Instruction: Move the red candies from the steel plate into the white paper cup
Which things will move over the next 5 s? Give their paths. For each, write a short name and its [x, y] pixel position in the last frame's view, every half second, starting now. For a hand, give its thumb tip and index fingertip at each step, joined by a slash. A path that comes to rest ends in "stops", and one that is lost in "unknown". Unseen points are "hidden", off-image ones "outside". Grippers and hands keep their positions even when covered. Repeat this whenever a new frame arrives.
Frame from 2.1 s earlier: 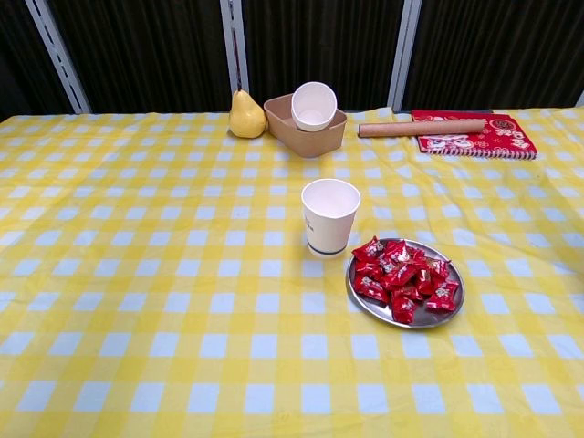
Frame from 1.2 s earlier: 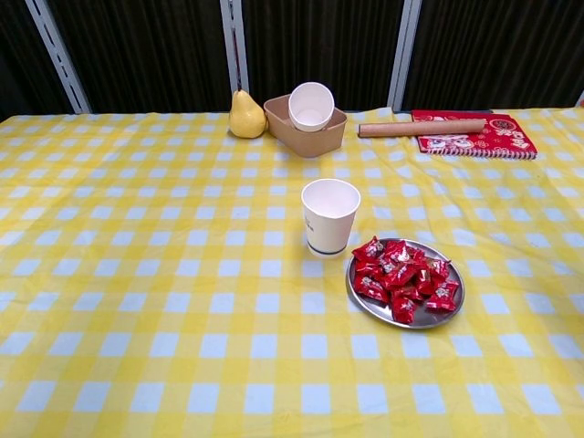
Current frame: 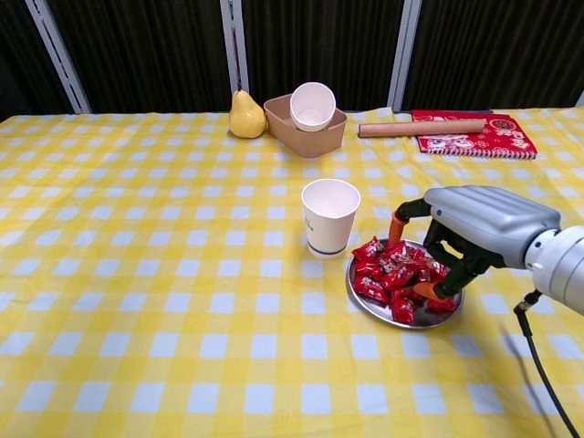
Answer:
red candy: [401, 274] [401, 275] [397, 275] [381, 233] [340, 196] hidden hidden hidden hidden hidden hidden
robot hand: [414, 288]/[391, 246] [407, 285]/[396, 256] [399, 277]/[398, 265] [380, 235]/[381, 225] [336, 199]/[338, 189] [313, 198]/[310, 181] [321, 202]/[307, 170] [372, 244]/[346, 194] [414, 276]/[391, 232] [422, 279]/[409, 257] [422, 278]/[419, 267]

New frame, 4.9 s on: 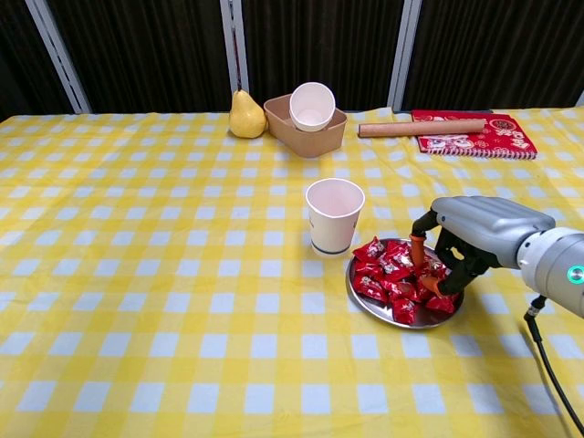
red candy: [423, 282] [424, 282] [406, 235] [350, 170] [329, 193] [339, 217] stops
red candy: [443, 298] [448, 297] [443, 297] [443, 297] [443, 297] [443, 297] [443, 297] [441, 297] [442, 295] [446, 289] [445, 285]
robot hand: [422, 280]/[419, 266] [420, 272]/[419, 268] [403, 222]/[402, 218] [348, 157]/[347, 153] [323, 177]/[322, 173] [334, 191]/[326, 183] [391, 243]/[375, 219] [428, 284]/[409, 251] [440, 301]/[422, 269] [444, 302]/[434, 275] [441, 295]/[435, 277]

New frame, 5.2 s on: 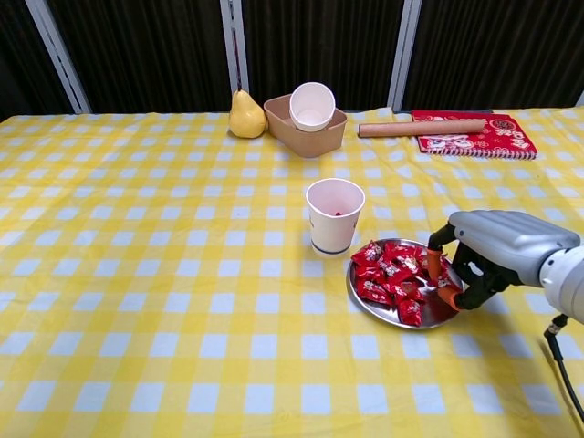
red candy: [443, 283] [406, 220] [350, 183] [338, 203] [343, 215] stops
red candy: [409, 312] [409, 312] [409, 312] [409, 312] [409, 312] [409, 312] [409, 312] [409, 312] [409, 310] [410, 304] [417, 300]
red candy: [405, 291] [405, 291] [405, 291] [405, 291] [405, 291] [405, 291] [405, 291] [405, 291] [405, 289] [406, 284] [412, 281]
robot hand: [439, 291]/[434, 278] [403, 228]/[399, 214] [347, 191]/[343, 179] [327, 193]/[320, 177] [353, 217]/[339, 191] [396, 255]/[375, 218] [418, 303]/[394, 264] [420, 323]/[396, 278] [415, 322]/[391, 274] [411, 316]/[391, 272] [414, 313]/[399, 279]

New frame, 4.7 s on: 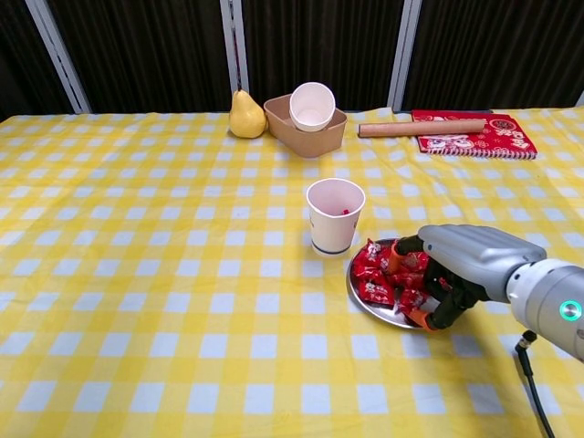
red candy: [411, 302] [420, 299] [419, 293] [415, 293] [411, 286] [405, 276] [389, 217] [343, 177] [327, 193] [327, 212] [327, 214]
red candy: [407, 282] [415, 281] [417, 276] [423, 278] [422, 277] [415, 269] [400, 211] [357, 171] [341, 188] [341, 198] [341, 201]
red candy: [376, 293] [384, 302] [384, 303] [384, 303] [384, 303] [389, 305] stops
red candy: [368, 273] [369, 282] [369, 283] stops
red candy: [368, 255] [365, 266] [365, 266] [368, 265] [373, 266] [365, 263] stops
red candy: [388, 267] [389, 271] [389, 268] [393, 269] [395, 274] [394, 279] [399, 282] stops
red candy: [410, 262] [415, 262] [414, 257] [411, 256] [405, 250] [400, 254] stops
robot hand: [411, 314]/[392, 272] [416, 312]/[402, 282] [416, 301]/[403, 273] [423, 302]/[410, 271] [421, 293]/[412, 277] [414, 282]/[406, 267] [397, 224]/[389, 207] [353, 183]/[346, 168] [336, 200]/[329, 185] [335, 207]/[322, 188] [333, 205]/[316, 175]

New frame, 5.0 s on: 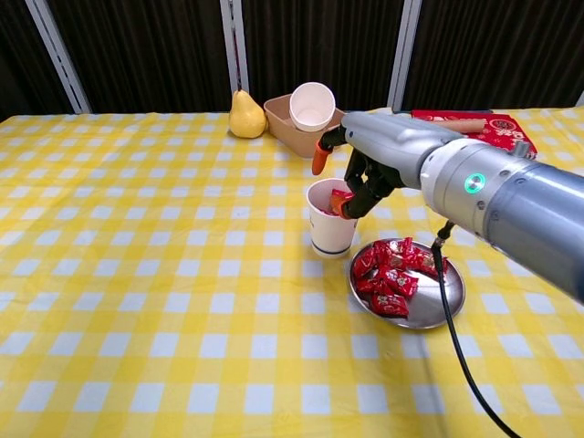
red candy: [389, 305] [389, 305] [389, 305] [388, 305] [388, 305] [391, 306] [390, 300] [390, 282] [389, 223] [355, 187] [344, 186]
red candy: [371, 287] [371, 287] [371, 287] [371, 287] [371, 287] [372, 289] [375, 287] [377, 268] [376, 213] [342, 178] [332, 178]
robot hand: [333, 204]/[316, 174] [392, 259]/[369, 220] [412, 292]/[388, 252] [402, 306]/[381, 270] [394, 308]/[378, 277] [390, 316]/[376, 283] [387, 310]/[380, 281] [387, 291]/[382, 263] [384, 235]/[381, 208] [352, 200]/[348, 173] [340, 199]/[337, 174]

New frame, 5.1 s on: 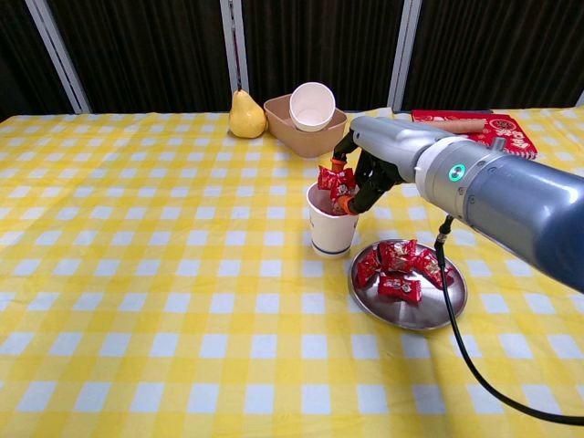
red candy: [343, 187] [347, 186] [353, 184] [348, 202] stops
red candy: [332, 179] [334, 177] [338, 177] [330, 198] stops
red candy: [400, 288] [400, 288] [400, 288] [400, 288] [400, 288] [400, 288] [400, 288] [400, 288] [399, 294] [399, 299] [399, 306]
red candy: [391, 255] [391, 255] [391, 255] [391, 255] [391, 255] [391, 255] [391, 256] [394, 260] [391, 265] [388, 270] [392, 281]
red candy: [403, 257] [403, 257] [403, 257] [403, 257] [403, 257] [403, 257] [404, 259] [407, 266] [404, 272] [401, 277] [408, 283]
robot hand: [339, 200]/[337, 175] [344, 198]/[340, 172] [350, 199]/[345, 172] [350, 201]/[342, 180] [360, 205]/[348, 182] [400, 239]/[380, 204] [427, 279]/[403, 233] [429, 289]/[409, 251] [420, 292]/[402, 258] [410, 296]/[393, 260] [407, 299]/[397, 271]

